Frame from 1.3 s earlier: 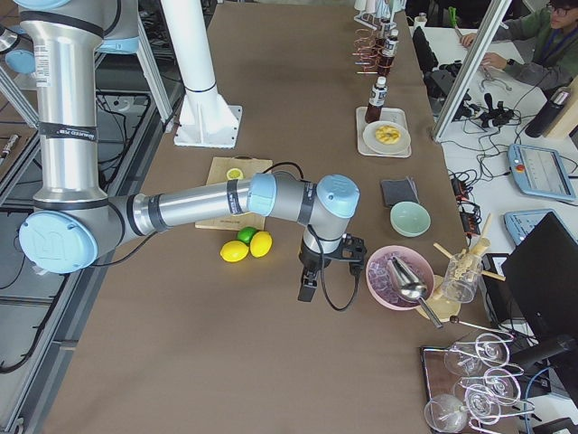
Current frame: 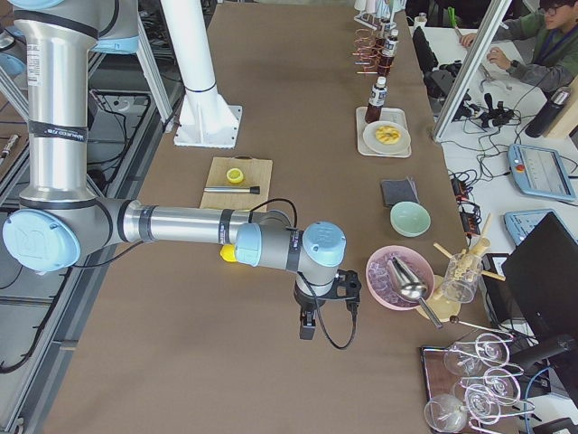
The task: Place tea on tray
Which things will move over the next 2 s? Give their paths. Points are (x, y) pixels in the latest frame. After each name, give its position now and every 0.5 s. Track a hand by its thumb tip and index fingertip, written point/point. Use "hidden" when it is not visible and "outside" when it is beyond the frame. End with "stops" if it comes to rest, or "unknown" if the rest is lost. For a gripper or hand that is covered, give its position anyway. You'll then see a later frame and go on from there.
human hand on the right: (490, 51)/(487, 56) (487, 55)/(483, 61) (484, 60)/(478, 66) stops

